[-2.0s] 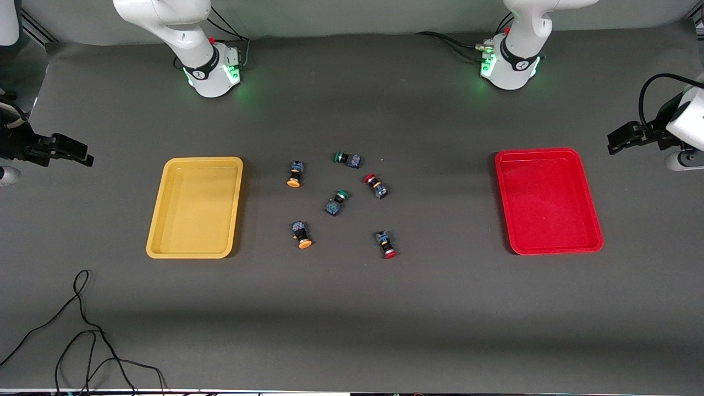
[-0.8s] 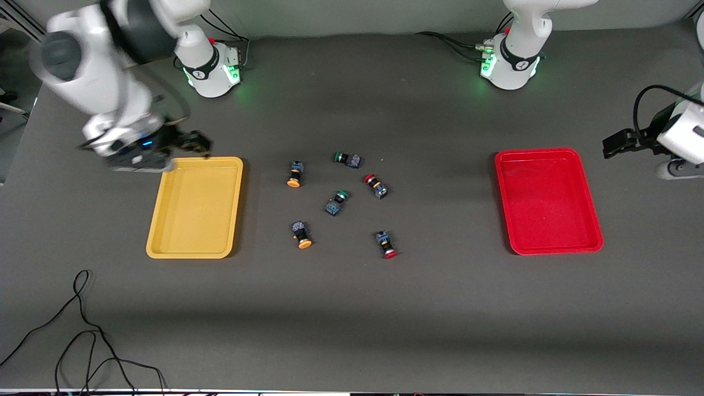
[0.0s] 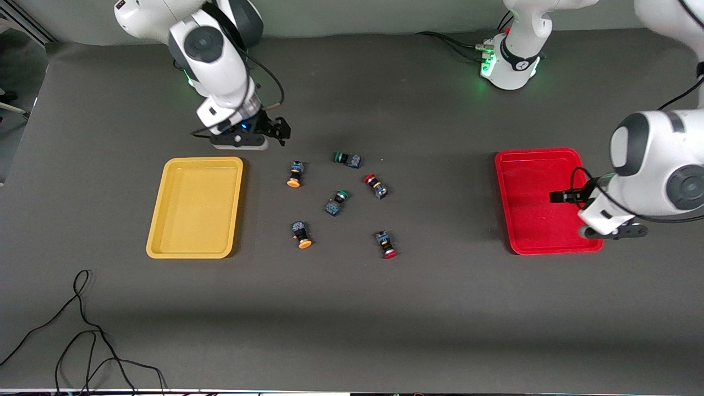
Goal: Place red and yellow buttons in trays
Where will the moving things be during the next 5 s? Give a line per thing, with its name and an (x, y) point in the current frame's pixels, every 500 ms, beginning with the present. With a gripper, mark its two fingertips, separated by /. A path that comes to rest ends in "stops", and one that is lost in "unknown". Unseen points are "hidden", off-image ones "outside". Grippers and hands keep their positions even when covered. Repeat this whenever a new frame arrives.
yellow push button: (295, 174) (295, 174) (295, 174) (296, 173) (287, 171) (237, 181) (172, 205) (172, 213) (177, 219) (180, 221) hidden
red push button: (376, 186) (376, 186) (376, 186) (377, 186) (377, 186) hidden (428, 183) (500, 180) (528, 175) stops
robot's left gripper: (555, 197)/(591, 195) (520, 203)/(553, 197) (440, 198)/(467, 182) (385, 210)/(402, 187) (372, 199)/(388, 178) (372, 186)/(378, 178) (432, 186)/(441, 179) (514, 179)/(525, 174) (525, 171)/(534, 166) (530, 168)/(540, 162) (504, 179)/(538, 165)
robot's right gripper: (250, 143)/(282, 144) (271, 175)/(299, 176) (282, 180)/(308, 182) (286, 180)/(300, 181) (283, 177)/(294, 178) (235, 184)/(247, 183) (161, 215)/(174, 214) (167, 222)/(177, 220) (161, 227)/(183, 224) (136, 233)/(167, 229) (213, 225)/(246, 223)

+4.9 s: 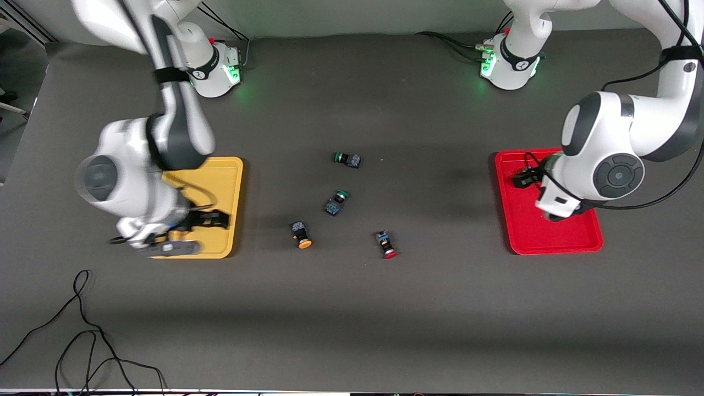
yellow push button: (301, 234) (301, 234) (301, 234) (301, 234) (295, 234) (271, 231) (235, 230) (194, 228) (207, 223) stops
red push button: (386, 244) (386, 244) hidden hidden hidden hidden (554, 203) stops
robot's left gripper: (521, 176)/(552, 163) (433, 213)/(463, 197) (388, 256)/(410, 238) (379, 252)/(397, 237) (387, 248)/(395, 242) (472, 225)/(483, 221) (580, 204)/(592, 203) (555, 197)/(566, 197) (559, 198)/(587, 196) (597, 174)/(639, 170) (598, 163)/(645, 162)
robot's right gripper: (191, 228)/(224, 226) (271, 226)/(302, 220) (282, 234)/(311, 227) (286, 234)/(313, 226) (293, 233)/(305, 229) (278, 224)/(292, 222) (214, 227)/(228, 228) (192, 225)/(204, 224) (201, 219)/(214, 219) (180, 218)/(208, 219) (142, 207)/(177, 208)

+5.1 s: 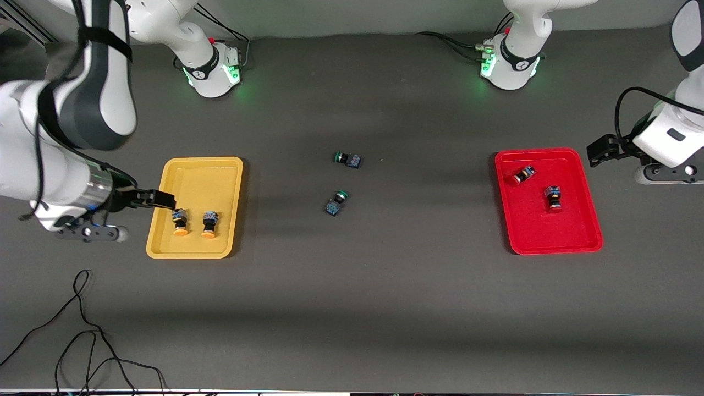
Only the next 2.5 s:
robot's left gripper: (593, 163)/(640, 162) (603, 154)/(652, 152) (603, 146)/(652, 144) (598, 144)/(647, 143) (580, 149)/(627, 149) (571, 152)/(616, 153)
robot's right gripper: (137, 203)/(172, 205) (99, 191)/(136, 194) (65, 182)/(100, 187) (54, 182)/(92, 185) (52, 181)/(91, 183) (49, 175)/(89, 175)

